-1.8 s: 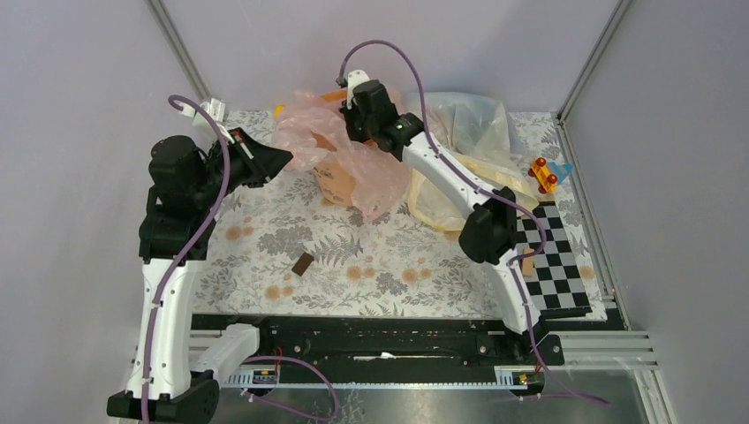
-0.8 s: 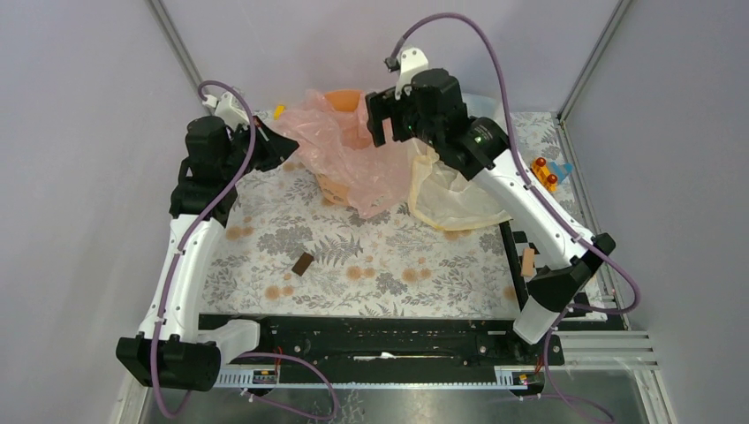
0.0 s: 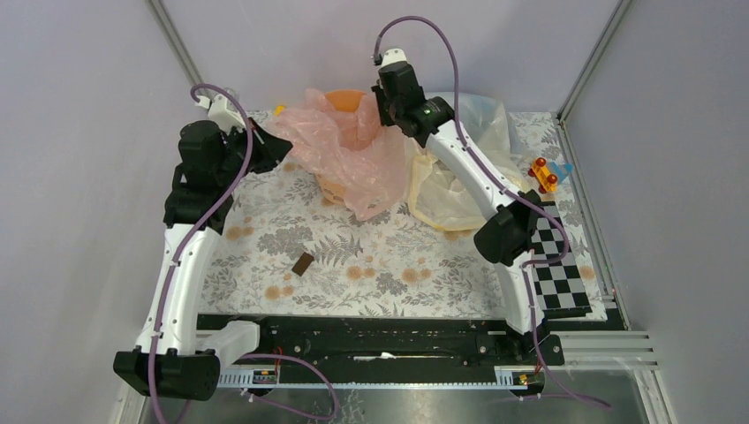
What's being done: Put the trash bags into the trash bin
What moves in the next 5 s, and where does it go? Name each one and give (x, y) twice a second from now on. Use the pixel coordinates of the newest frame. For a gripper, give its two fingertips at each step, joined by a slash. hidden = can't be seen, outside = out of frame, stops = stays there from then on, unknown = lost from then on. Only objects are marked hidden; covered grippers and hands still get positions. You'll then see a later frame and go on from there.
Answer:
pink trash bag: (348, 152) (352, 160) (352, 152) (352, 143) (354, 144) (344, 137) (343, 127) (344, 127) (343, 140) (341, 144) (346, 139)
robot's left gripper: (290, 142)/(290, 142) (306, 139)/(306, 139) (337, 128)/(337, 128) (313, 125)/(313, 125) (305, 129)/(305, 129) (296, 134)/(296, 134) (295, 149)/(295, 149) (287, 156)/(287, 156) (293, 187)/(293, 187) (292, 188)/(292, 188) (288, 179)/(288, 179)
robot's right gripper: (386, 110)/(386, 110) (364, 134)/(365, 134) (368, 117)/(392, 107) (355, 220)/(369, 196) (353, 208)/(370, 186) (363, 185)/(363, 185) (375, 109)/(375, 109) (400, 85)/(400, 85) (404, 132)/(404, 132) (401, 122)/(416, 124) (392, 136)/(419, 139)

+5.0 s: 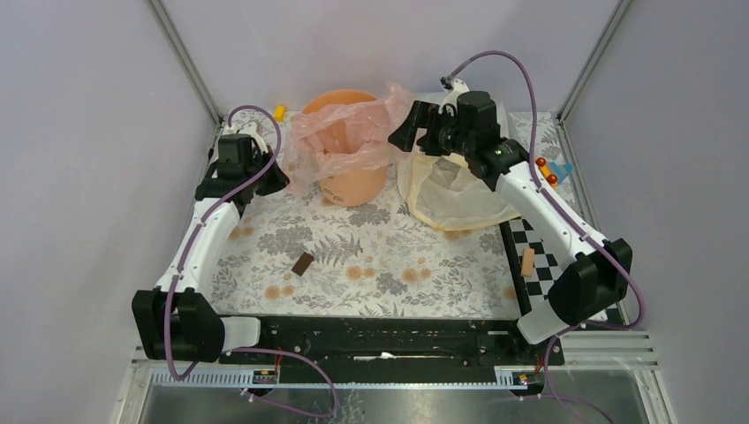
pink trash bag: (346, 138) (348, 138) (345, 132) (348, 123) (361, 154) (379, 181) (387, 195) (392, 199) stops
orange trash bin: (348, 148) (348, 148) (348, 148) (348, 143) (359, 167) (377, 199) (389, 207) stops
robot's left gripper: (288, 179)/(288, 179) (282, 173)/(282, 173) (282, 150)/(284, 149) (306, 129)/(308, 127) (328, 140)/(330, 139) (348, 166)/(350, 165) (352, 182)/(354, 181) (347, 175)/(350, 173) (348, 175)/(351, 174) (351, 173)/(355, 172) (350, 185)/(354, 183)
robot's right gripper: (391, 138)/(417, 140) (405, 143)/(407, 143) (393, 136)/(414, 141) (386, 122)/(399, 123) (399, 165)/(407, 165) (415, 214)/(437, 211) (426, 216)/(451, 206) (435, 225)/(460, 213) (422, 171)/(442, 154) (390, 177)/(403, 160) (396, 171)/(396, 171)

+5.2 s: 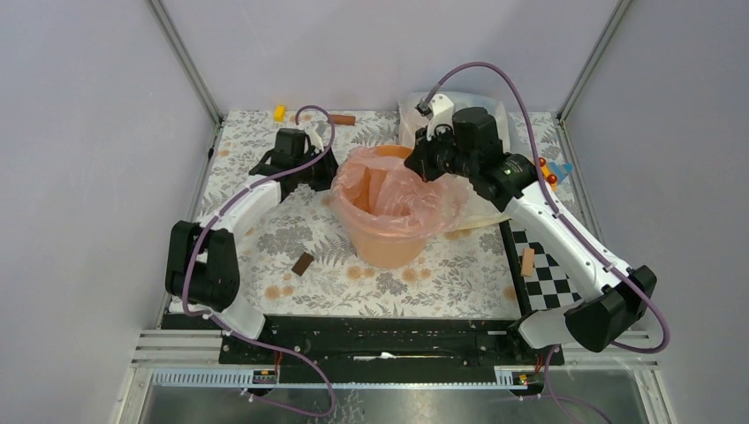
robot's left gripper: (347, 183)/(351, 182) (350, 186)/(353, 186) (349, 189)/(349, 189) (354, 192)/(354, 192) (356, 198)/(356, 198) (354, 196)/(354, 196) (353, 198)/(353, 198) (350, 203)/(350, 203) (346, 211)/(346, 211) (347, 227)/(347, 227) (349, 232)/(349, 232)
robot's right gripper: (406, 162)/(406, 162) (441, 150)/(441, 150) (437, 159)/(437, 159) (431, 165)/(431, 165) (431, 169)/(431, 169) (436, 177)/(436, 177) (441, 189)/(452, 191) (458, 190)/(485, 197) (452, 237)/(455, 238) (445, 248)/(445, 248) (436, 251)/(436, 251)

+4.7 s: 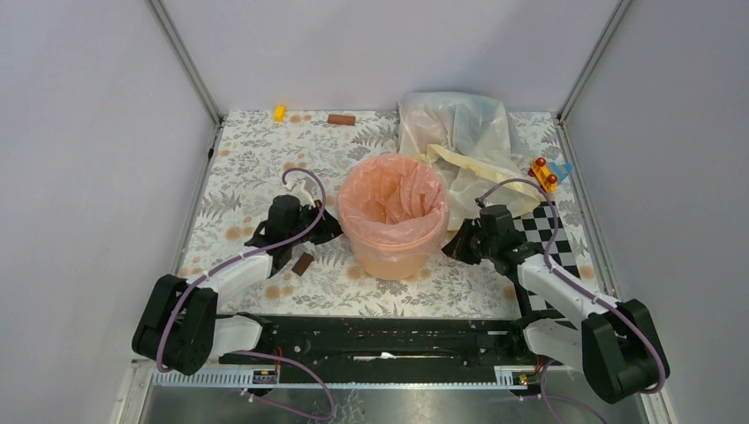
robot's left gripper: (347, 227)/(347, 227) (349, 237)/(349, 237) (327, 222)/(334, 219) (322, 232)/(331, 229) (335, 230)/(339, 229) (343, 233)/(345, 232) (345, 232)/(346, 232) (345, 232)/(347, 232) (345, 224)/(348, 223) (345, 227)/(348, 226) (342, 233)/(346, 232)
robot's right gripper: (441, 251)/(441, 251) (435, 252)/(435, 252) (463, 221)/(477, 226) (443, 180)/(443, 180) (395, 214)/(395, 214) (403, 235)/(403, 235) (397, 249)/(397, 249) (393, 256)/(393, 256) (395, 258)/(395, 258) (396, 241)/(397, 240) (402, 215)/(407, 213)

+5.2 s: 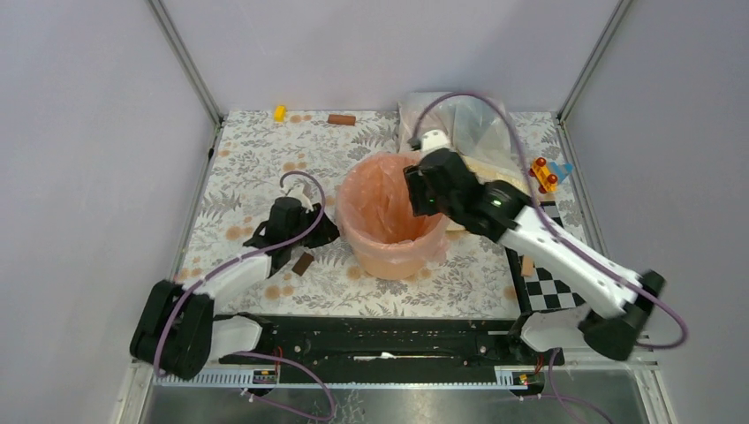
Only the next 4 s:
pink trash bag: (391, 211) (393, 208) (386, 202) (354, 165) stops
orange trash bin: (392, 217) (392, 217) (386, 207) (353, 168) stops
robot's left gripper: (334, 233)/(341, 231) (313, 243)/(335, 238) (312, 251)/(334, 244) (312, 250)/(334, 241) (301, 236)/(325, 229) (276, 222)/(306, 215) (270, 212)/(302, 206) (263, 210)/(293, 207) (259, 206)/(290, 202)
robot's right gripper: (411, 197)/(427, 191) (436, 237)/(468, 224) (402, 255)/(428, 240) (373, 207)/(401, 195) (459, 204)/(493, 206) (480, 221)/(513, 222) (493, 208)/(525, 212) stops

